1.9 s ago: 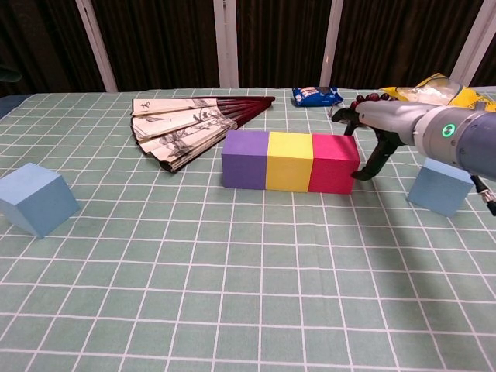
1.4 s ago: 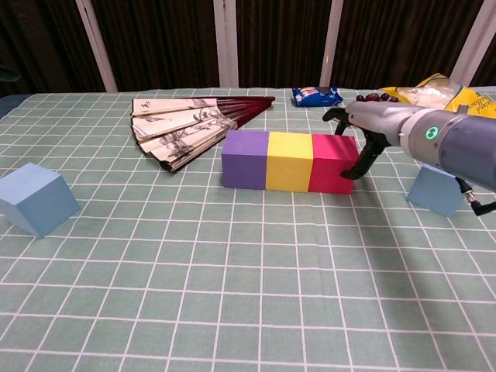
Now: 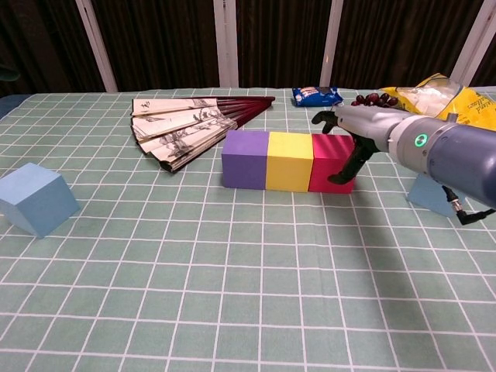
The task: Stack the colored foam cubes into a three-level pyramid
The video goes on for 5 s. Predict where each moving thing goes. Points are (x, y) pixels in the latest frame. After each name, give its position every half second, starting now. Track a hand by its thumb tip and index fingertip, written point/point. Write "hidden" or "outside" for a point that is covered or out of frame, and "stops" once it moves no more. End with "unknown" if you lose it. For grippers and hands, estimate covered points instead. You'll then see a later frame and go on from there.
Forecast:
right robot hand: (329, 179)/(312, 122) (315, 174)/(302, 117) (305, 171)/(294, 114) (300, 169)/(290, 112) (302, 171)/(292, 114) (317, 171)/(305, 111) (363, 161)/(348, 97) (397, 175)/(377, 111) (389, 192)/(369, 131) (381, 201)/(362, 141) (369, 200)/(353, 140)
left robot hand: (19, 76)/(15, 3) (17, 75)/(13, 3) (16, 74)/(12, 2) (16, 74)/(12, 2) (17, 76)/(13, 3) (17, 77)/(13, 3) (15, 73)/(11, 2) (13, 74)/(10, 2) (13, 70)/(9, 1) (9, 66)/(6, 0) (9, 65)/(6, 0)

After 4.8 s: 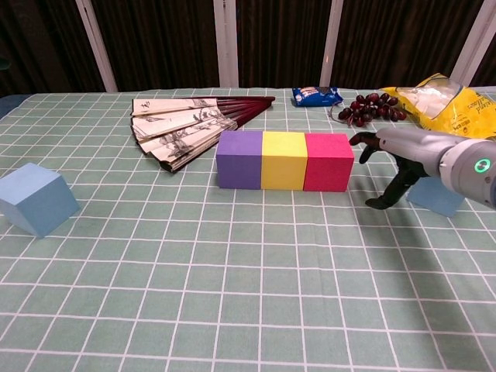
light blue foam cube: (443, 181) (443, 181) (443, 181) (444, 181) (450, 176) (451, 173) (450, 173) (450, 171) (450, 169) (450, 169) (448, 161)
right robot hand: (366, 203)/(350, 143) (376, 195)/(359, 134) (418, 178)/(401, 117) (446, 183)/(432, 123) (463, 180)/(449, 123) (468, 177)/(450, 122) (466, 180)/(448, 127) (466, 176)/(452, 124) (463, 175)/(450, 123) (455, 176)/(441, 125) (453, 166)/(437, 121)
left robot hand: (9, 64)/(5, 0) (11, 66)/(7, 0) (12, 64)/(8, 0) (12, 64)/(8, 0) (13, 65)/(9, 0) (14, 67)/(10, 0) (15, 70)/(12, 0) (17, 72)/(13, 1) (19, 74)/(15, 2) stops

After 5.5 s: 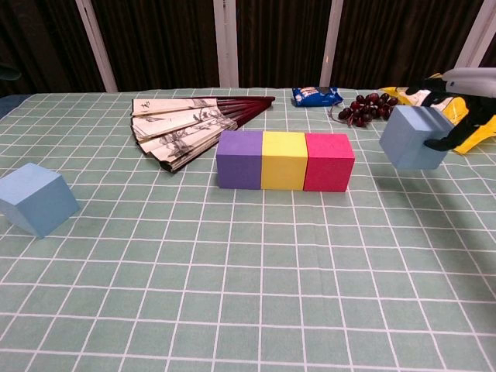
light blue foam cube: (418, 137) (362, 107) (338, 113) (332, 109) (330, 105) (322, 115) (322, 122) (319, 122) (314, 122) stops
right robot hand: (425, 143)/(406, 93) (367, 113)/(353, 56) (337, 120)/(325, 67) (329, 115)/(324, 63) (326, 112)/(325, 59) (318, 122)/(316, 69) (317, 129)/(318, 76) (313, 129)/(313, 77) (309, 129)/(308, 78) stops
left robot hand: (20, 75)/(15, 3) (15, 67)/(12, 0) (12, 61)/(8, 0) (9, 57)/(6, 0) (10, 57)/(6, 0) (11, 59)/(7, 0) stops

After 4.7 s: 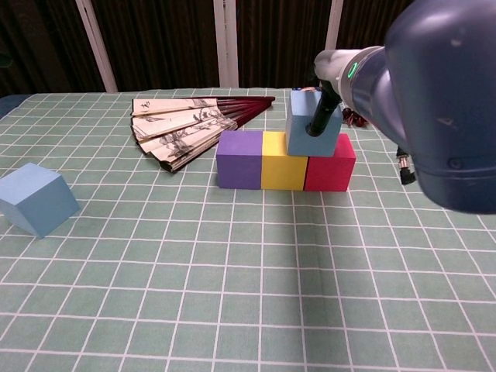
right robot hand: (308, 129)/(307, 79) (307, 132)/(307, 81) (306, 130)/(307, 80) (309, 131)/(310, 80) (309, 133)/(310, 83) (308, 135)/(306, 84) (308, 137)/(302, 84) (349, 121)/(341, 62) (412, 98)/(403, 33) outside outside
left robot hand: (12, 61)/(8, 0) (12, 62)/(9, 0) (12, 63)/(9, 0) (13, 64)/(9, 0) (12, 65)/(9, 0) (12, 64)/(8, 0) (11, 63)/(8, 0) (13, 68)/(10, 1) (24, 87)/(19, 13) (36, 126)/(40, 46) (7, 160)/(53, 79)

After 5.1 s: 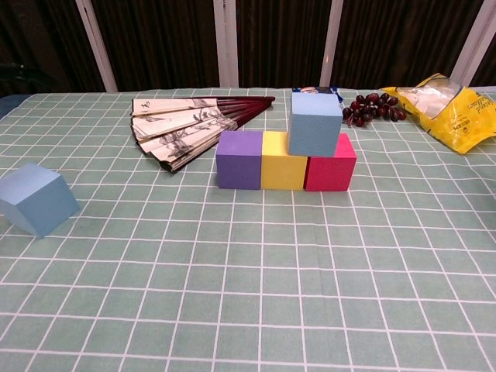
light blue foam cube: (35, 200) (35, 200) (35, 200) (34, 200) (33, 200) (50, 174) (99, 106) (187, 99) (227, 109) (246, 111) (261, 117)
left robot hand: (0, 167)/(54, 85) (0, 198)/(40, 133) (1, 207)/(59, 142) (2, 213)/(74, 148) (3, 206)/(73, 139) (21, 179)/(85, 110) (75, 109)/(125, 38) (176, 99)/(207, 39) (221, 109)/(240, 53) (242, 112)/(255, 57) (257, 117)/(269, 62)

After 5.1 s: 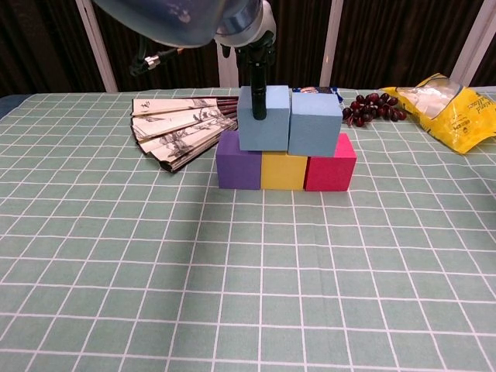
left robot hand: (260, 119)/(271, 64) (263, 121)/(275, 67) (262, 123)/(274, 70) (261, 124)/(273, 70) (260, 124)/(273, 71) (260, 125)/(273, 72) (262, 125)/(275, 72) stops

